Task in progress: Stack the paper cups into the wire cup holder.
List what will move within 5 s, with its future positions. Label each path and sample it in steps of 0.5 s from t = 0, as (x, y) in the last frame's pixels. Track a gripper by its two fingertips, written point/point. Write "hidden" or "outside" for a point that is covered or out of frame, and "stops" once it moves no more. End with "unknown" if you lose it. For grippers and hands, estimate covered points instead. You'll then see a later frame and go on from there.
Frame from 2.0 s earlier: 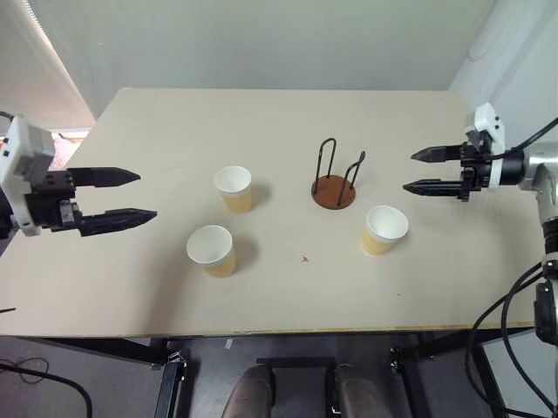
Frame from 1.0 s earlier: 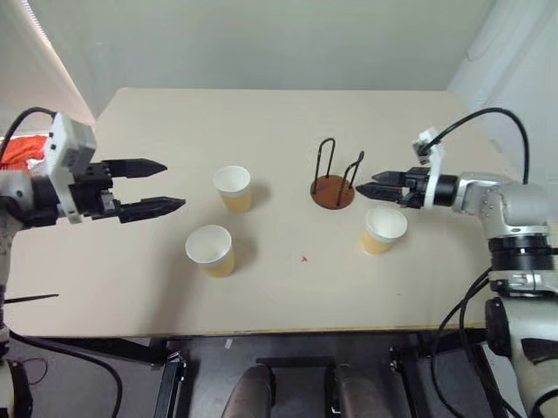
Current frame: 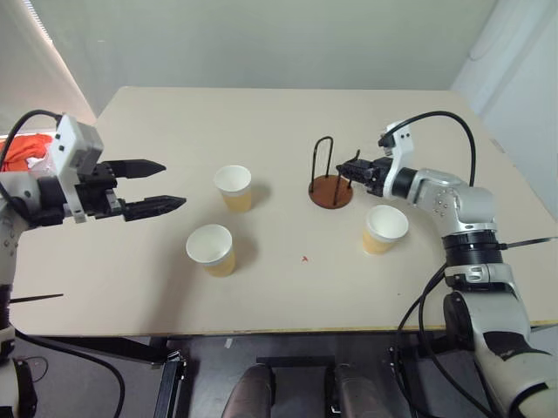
wire cup holder with wooden base: (332, 177) (324, 185) (312, 215) (307, 249) stops
yellow and white paper cup: (384, 230) (384, 230) (384, 230) (384, 230) (384, 230) (384, 230) (384, 230) (367, 218) (339, 202) (318, 203) (312, 223)
left gripper: (167, 168)/(187, 199) (169, 161)/(187, 195) (184, 190)/(187, 234) (205, 218)/(202, 266) (207, 220)/(206, 267) (208, 206)/(209, 253) (207, 215)/(209, 261) (205, 219)/(208, 266) (203, 218)/(208, 264) (203, 219)/(207, 265) (206, 233)/(203, 277)
right gripper: (342, 165)/(336, 168) (340, 173)/(334, 178) (334, 199)/(330, 203) (329, 233)/(323, 238) (331, 253)/(326, 280) (385, 195)/(384, 236) (377, 223)/(376, 248) (364, 223)/(361, 238) (344, 206)/(340, 220) (325, 191)/(322, 213) (305, 172)/(306, 209)

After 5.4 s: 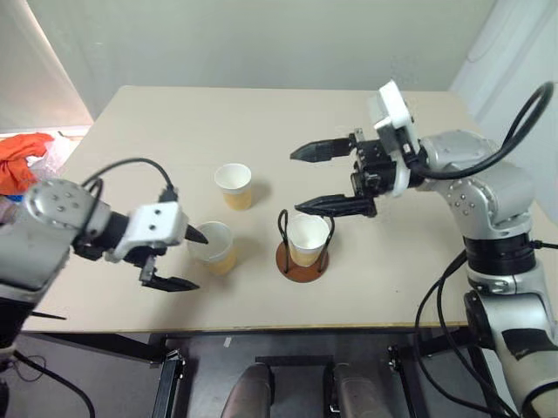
wire cup holder with wooden base: (303, 250) (303, 250) (307, 249) (311, 248) (315, 249) (319, 249) stops
yellow and white paper cup: (307, 239) (307, 239) (310, 239) (315, 239) (321, 240) (324, 241) stops
yellow and white paper cup: (214, 248) (214, 248) (216, 206) (287, 195) (313, 204) (320, 217) (327, 229) (329, 234) stops
yellow and white paper cup: (234, 186) (234, 186) (240, 185) (244, 185) (249, 185) (252, 184) (254, 184) (255, 184) (253, 183) (251, 183) (269, 177)
left gripper: (208, 243)/(200, 286) (215, 253)/(213, 272) (213, 211)/(217, 221) (279, 201)/(283, 215) (304, 211)/(305, 224) (283, 204)/(282, 219) (255, 192)/(251, 210) (246, 190)/(244, 206) (248, 189)/(247, 202) (249, 189)/(250, 197) (265, 180)/(270, 192)
right gripper: (289, 157)/(294, 206) (297, 153)/(298, 204) (383, 168)/(379, 220) (436, 169)/(424, 225) (442, 172)/(424, 227) (418, 174)/(403, 228) (390, 175)/(377, 229) (379, 176)/(363, 224) (384, 177)/(366, 224) (390, 178)/(369, 223) (402, 187)/(382, 233)

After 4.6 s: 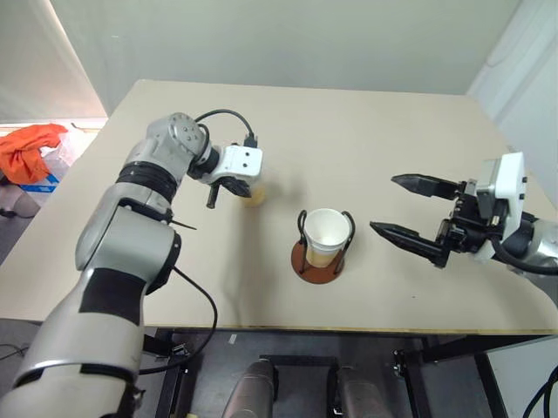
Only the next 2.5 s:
yellow and white paper cup: (250, 183) (282, 170) (323, 162) (327, 196) (327, 224) (326, 230)
left gripper: (249, 189)/(251, 196) (276, 173)/(281, 187) (310, 166)/(316, 184) (314, 199)/(315, 214) (322, 196)/(304, 215) (226, 181)/(221, 202)
right gripper: (391, 179)/(370, 223) (413, 189)/(393, 234) (450, 196)/(425, 241) (460, 200)/(430, 245) (449, 197)/(422, 241) (439, 185)/(425, 226)

